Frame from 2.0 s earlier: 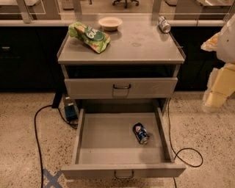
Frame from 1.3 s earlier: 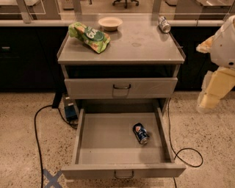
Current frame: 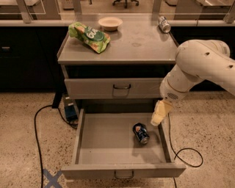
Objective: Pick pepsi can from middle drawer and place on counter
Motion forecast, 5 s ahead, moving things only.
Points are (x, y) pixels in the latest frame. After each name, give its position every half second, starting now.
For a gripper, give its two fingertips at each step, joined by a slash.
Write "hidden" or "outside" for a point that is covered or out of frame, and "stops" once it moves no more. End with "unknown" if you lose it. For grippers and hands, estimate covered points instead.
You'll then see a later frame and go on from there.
robot gripper: (154, 124)/(166, 84) (152, 126)/(164, 87) (149, 130)/(162, 95) (146, 134)/(160, 102) (142, 136)/(158, 109) (140, 139)/(158, 113) (140, 141)/(158, 115) (137, 143)/(155, 118) (125, 148)/(144, 124) (118, 149)/(138, 126) (123, 147)/(144, 125)

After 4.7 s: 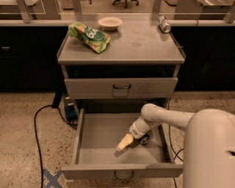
blue pepsi can: (141, 133) (145, 132) (150, 131) (154, 130) stops
robot gripper: (118, 149)/(138, 126) (125, 145)/(146, 124) (130, 143)/(153, 124) (133, 142)/(156, 125) (133, 142)/(157, 126) (133, 142)/(157, 127) (133, 143)/(158, 127) (132, 143)/(158, 127) (132, 143)/(157, 126) (134, 141)/(158, 124) (138, 135)/(159, 119)

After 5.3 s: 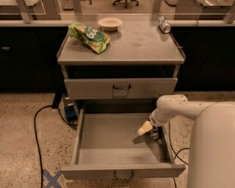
blue pepsi can: (153, 130) (154, 130) (154, 130) (154, 130) (154, 130) (154, 130) (154, 131) (151, 132) (148, 133) (145, 133) (144, 131)
robot gripper: (138, 134)/(159, 119) (137, 136)/(159, 120) (134, 141)/(158, 126) (134, 143)/(159, 128) (135, 142)/(160, 128) (136, 142)/(161, 128) (135, 142)/(160, 129) (135, 144)/(160, 131) (137, 143)/(155, 133) (140, 142)/(150, 134) (141, 141)/(149, 134)

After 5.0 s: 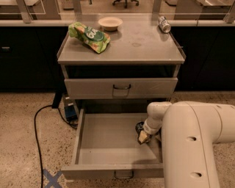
blue pepsi can: (144, 131) (145, 127) (149, 122) (153, 116) (158, 110) (153, 98) (148, 81) (158, 55) (158, 39) (151, 33) (141, 39)
robot gripper: (141, 141)/(149, 134) (144, 137)/(151, 128) (153, 132)/(158, 122) (158, 126)/(163, 115) (164, 120)/(169, 109) (160, 107)/(164, 96) (156, 91)/(160, 80) (166, 67)/(171, 53) (165, 53)/(171, 38) (158, 47)/(164, 32) (147, 52)/(153, 39)

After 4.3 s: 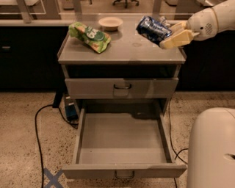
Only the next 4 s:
blue pepsi can: (155, 31) (144, 37) (134, 44) (129, 48) (133, 50) stops
robot gripper: (161, 46)/(167, 30) (150, 50)/(157, 36) (140, 55)/(146, 43) (134, 59)/(140, 47) (138, 59)/(144, 49) (138, 59)/(144, 49) (138, 59)/(144, 49) (138, 60)/(144, 48) (137, 62)/(149, 43)

